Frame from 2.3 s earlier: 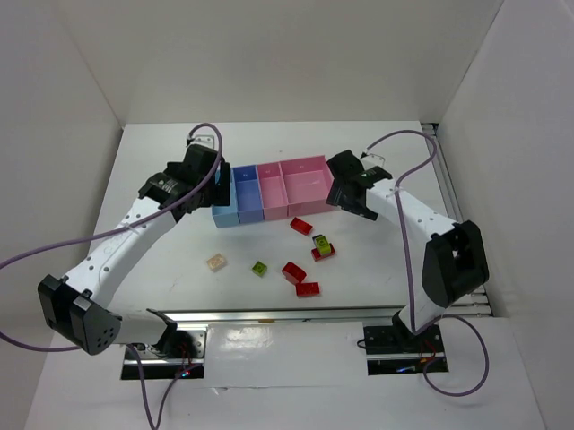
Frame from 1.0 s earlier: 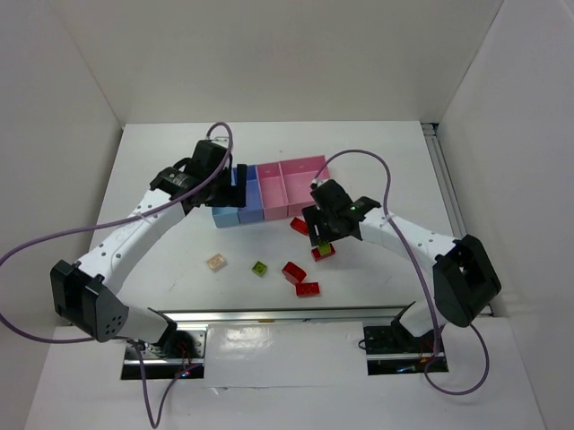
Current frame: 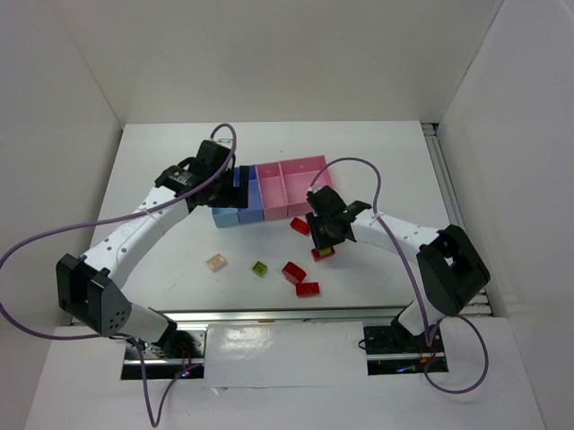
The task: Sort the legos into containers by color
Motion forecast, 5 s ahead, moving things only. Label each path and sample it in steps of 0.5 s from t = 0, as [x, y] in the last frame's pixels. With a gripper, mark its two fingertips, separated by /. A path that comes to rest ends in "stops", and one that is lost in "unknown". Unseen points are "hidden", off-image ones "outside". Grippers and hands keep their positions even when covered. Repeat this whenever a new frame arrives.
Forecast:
red rectangular lego brick: [323, 253] [323, 253] [316, 216] [308, 206] [306, 203] [306, 201] [307, 201] [270, 190] [231, 184] [222, 194] [223, 192]
lime green lego brick: [324, 248] [324, 248] [321, 210] [319, 200] [318, 197] [317, 194] [324, 191] [339, 188] [343, 191] [342, 193] [330, 192]
dark purple lego plate: hidden hidden [317, 198] [312, 199] [310, 197] [309, 194] [317, 191] [333, 187] [337, 190] [336, 193] [323, 192]
robot's left gripper: [215, 200]/[245, 202] [214, 202]/[245, 203] [232, 187]/[261, 191] [271, 193]/[289, 211] [289, 193]/[305, 216] [303, 195]/[313, 211] [306, 198]/[312, 207] [268, 171]/[277, 176] [224, 186]/[235, 186] [209, 183]/[236, 180] [265, 173]/[286, 184]
robot's right gripper: [318, 246]/[327, 243] [317, 245]/[327, 242] [312, 204]/[321, 204] [317, 195]/[321, 200] [315, 190]/[317, 196] [314, 191]/[316, 197] [326, 183]/[328, 190] [336, 182]/[340, 188] [341, 187]/[347, 192] [339, 190]/[345, 196] [328, 192]/[333, 197]

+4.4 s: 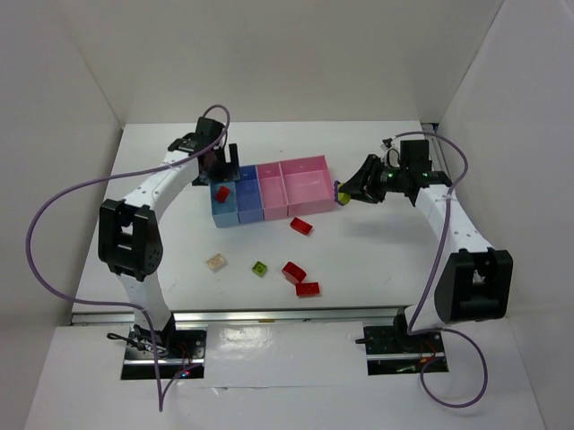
lime green lego brick: [343, 193] [331, 192] [323, 190] [317, 187] [311, 186] [308, 185] [305, 186] [306, 182] [310, 179] stops
dark purple lego plate: [337, 193] [325, 192] [316, 190] [310, 187] [303, 185] [300, 185] [297, 185] [289, 185] [281, 184] [274, 183] [268, 182]
robot's left gripper: [208, 184]/[236, 180] [250, 172]/[274, 180] [294, 185]/[302, 195] [298, 188]/[297, 187] [302, 190]/[299, 187] [302, 189]/[301, 187] [300, 190]/[299, 189] [286, 187]/[285, 185] [274, 172]/[277, 169] [250, 186]/[257, 184] [262, 183]/[270, 182]
robot's right gripper: [340, 190]/[346, 195] [330, 193]/[335, 198] [319, 187]/[322, 192] [314, 186]/[318, 188] [306, 184]/[310, 186] [304, 183]/[308, 184] [303, 184]/[307, 185] [303, 182]/[307, 184] [318, 153]/[326, 156] [323, 161]/[333, 162] [314, 159]/[337, 162]

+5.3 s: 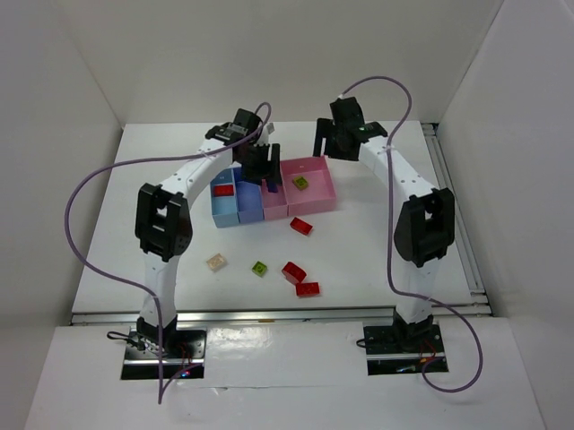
red rectangular lego brick: [301, 226] [301, 226] [301, 226] [301, 226] [296, 226] [294, 218] [257, 191] [222, 184] [217, 187] [220, 195] [225, 203]
robot's left gripper: [260, 184]/[280, 183] [254, 180]/[280, 181] [215, 209]/[244, 209] [208, 211]/[238, 207] [209, 209]/[237, 205] [208, 205]/[237, 200] [181, 197]/[210, 185] [156, 204]/[183, 185] [156, 205]/[183, 186] [158, 205]/[185, 186] [165, 204]/[192, 187]
robot's right gripper: [317, 154]/[341, 157] [332, 171]/[356, 174] [306, 236]/[331, 232] [296, 236]/[319, 226] [298, 233]/[309, 227] [299, 227]/[308, 222] [265, 203]/[275, 198] [224, 193]/[233, 189] [223, 197]/[231, 192] [218, 200]/[234, 191] [254, 208]/[271, 199]

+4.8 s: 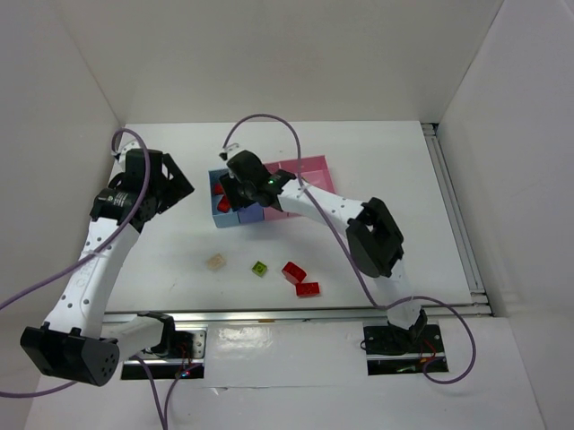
red rounded lego piece: [294, 271] [294, 271] [294, 271] [294, 256] [294, 218] [295, 184] [302, 180] [313, 176] [315, 178] [287, 182] [245, 184]
small red lego brick: [291, 278] [291, 278] hidden [290, 249] [287, 223] [282, 187] [277, 190] hidden [219, 193] [223, 201] [227, 209]
robot's left gripper: [159, 205]/[187, 187] [177, 203]/[204, 187] [183, 203]/[210, 189] [187, 200]/[214, 186] [228, 191]/[249, 185] [281, 198]/[289, 202] [287, 196]/[288, 198] [253, 198]/[258, 197] [220, 197]/[230, 194] [208, 188]/[234, 179] [166, 158]/[191, 139]
robot's right gripper: [231, 203]/[245, 195] [278, 244]/[300, 234] [288, 277]/[310, 263] [293, 271]/[300, 264] [300, 199]/[308, 198] [292, 185]/[296, 185] [291, 185]/[293, 185] [313, 175]/[318, 176] [313, 178]/[320, 180] [300, 186]/[308, 187] [238, 187]/[246, 185]

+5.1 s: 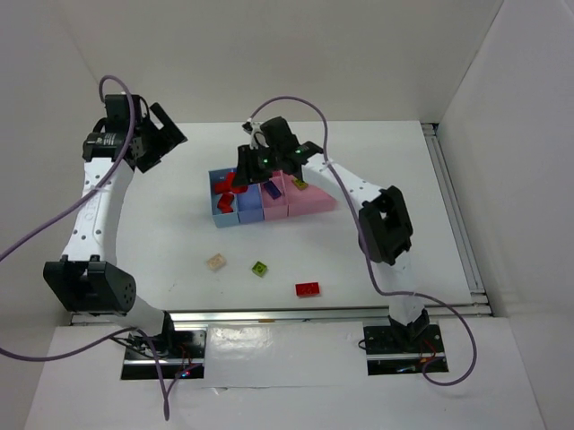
red rounded lego piece: [236, 183] [221, 184] stops
red rectangular lego brick: [308, 289] [308, 289] [308, 289] [308, 289] [308, 288] [308, 288] [302, 272] [291, 246] [253, 211] [229, 192] [223, 199]
robot's left gripper: [160, 159]/[185, 139] [160, 161]/[184, 141] [171, 157]/[196, 140] [187, 155]/[212, 140] [195, 157]/[220, 143] [198, 160]/[223, 146] [197, 161]/[223, 147] [194, 159]/[220, 145] [167, 166]/[196, 151] [149, 167]/[178, 148] [152, 168]/[181, 149]
robot's right gripper: [232, 185]/[240, 184] [211, 185]/[227, 181] [269, 210]/[281, 207] [295, 281]/[321, 274] [299, 293]/[324, 284] [304, 296]/[328, 284] [309, 285]/[324, 275] [307, 271]/[316, 266] [226, 189]/[235, 184] [220, 188]/[229, 184] [213, 191]/[230, 183]

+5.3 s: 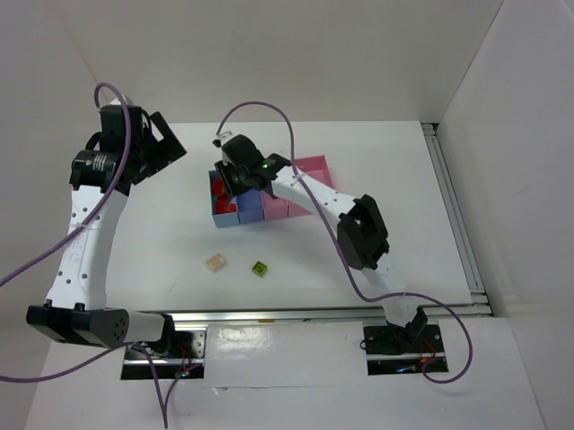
lime green lego brick: [259, 268] [259, 268] hidden hidden hidden hidden [295, 184] [293, 189] stops
tan lego brick: [216, 262] [216, 262] [216, 262] [216, 262] [216, 262] [216, 262] [216, 262] [216, 262] [221, 263] [232, 253] [238, 236]
robot's left gripper: [152, 167]/[181, 149] [156, 170]/[185, 152] [161, 173]/[189, 155] [161, 173]/[189, 156] [163, 187]/[191, 170] [183, 237]/[213, 227] [198, 243]/[229, 244] [204, 254]/[232, 256] [216, 265]/[240, 268] [225, 264]/[235, 265] [244, 195]/[255, 194]
robot's right gripper: [226, 191]/[234, 187] [253, 256]/[272, 239] [257, 284]/[272, 264] [261, 273]/[267, 265] [282, 191]/[292, 187] [295, 172]/[305, 170] [297, 165]/[318, 163] [317, 157]/[340, 157] [318, 160]/[340, 160] [318, 162]/[341, 162] [327, 161]/[350, 162]

